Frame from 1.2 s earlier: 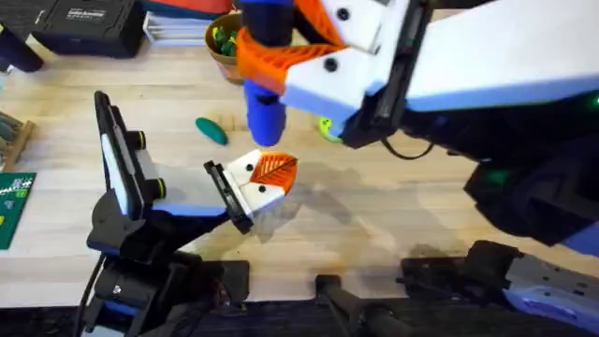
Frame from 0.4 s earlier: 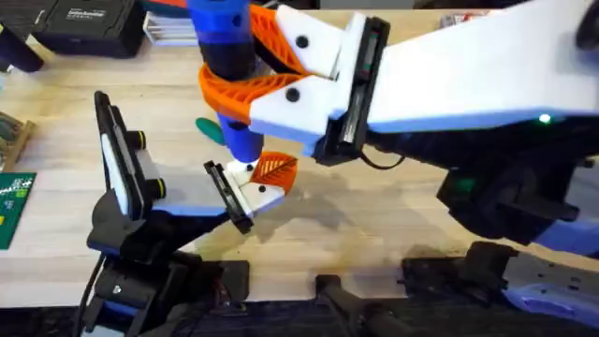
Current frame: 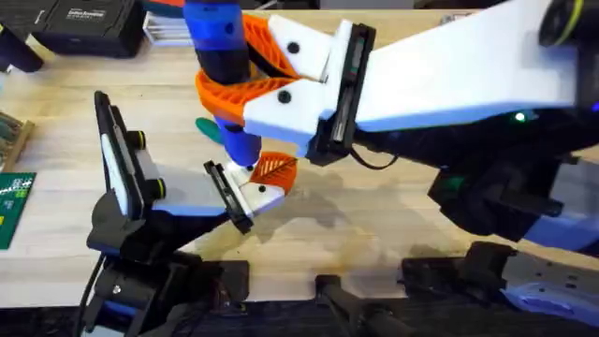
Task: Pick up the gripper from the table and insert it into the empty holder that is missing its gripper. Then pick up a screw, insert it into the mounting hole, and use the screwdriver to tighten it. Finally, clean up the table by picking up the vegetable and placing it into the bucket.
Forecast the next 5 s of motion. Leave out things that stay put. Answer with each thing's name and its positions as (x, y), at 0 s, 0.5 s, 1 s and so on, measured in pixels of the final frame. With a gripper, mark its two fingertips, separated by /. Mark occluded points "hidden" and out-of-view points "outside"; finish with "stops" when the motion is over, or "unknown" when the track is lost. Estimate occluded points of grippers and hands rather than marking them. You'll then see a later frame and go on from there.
blue electric screwdriver: (226, 73) (225, 70) (226, 72) (228, 74) (227, 75) (226, 74) (227, 70) (227, 55) (278, 58) (330, 73) (379, 90)
left gripper: (297, 158)/(298, 161) (297, 158)/(298, 161) (297, 158)/(298, 161) (297, 158)/(298, 161) (297, 158)/(298, 161) (297, 157)/(297, 160) (296, 158)/(297, 160) (297, 159)/(298, 161) (297, 158)/(298, 161) (292, 152)/(303, 168) (286, 145)/(309, 177)
right gripper: (198, 75)/(224, 24) (197, 71)/(224, 21) (199, 72)/(225, 22) (200, 74)/(226, 24) (200, 74)/(225, 24) (199, 72)/(223, 24) (200, 63)/(224, 19) (189, 29)/(218, 3) (251, 45)/(267, 13) (298, 64)/(316, 35) (338, 80)/(361, 60)

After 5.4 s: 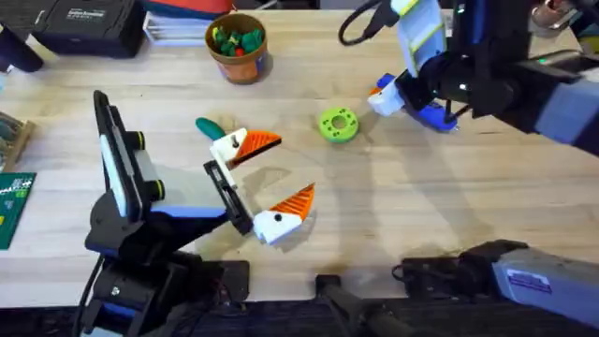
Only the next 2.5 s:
green toy cucumber: (212, 131) (212, 131) (212, 131) (212, 131) (216, 124) (212, 31)
left gripper: (281, 139)/(314, 183) (254, 122)/(263, 160) (227, 105)/(213, 137) (226, 112)/(187, 139) (229, 119)/(206, 128) (222, 20)/(197, 32)
right gripper: (370, 93)/(397, 80) (363, 93)/(399, 76) (357, 93)/(401, 72) stops

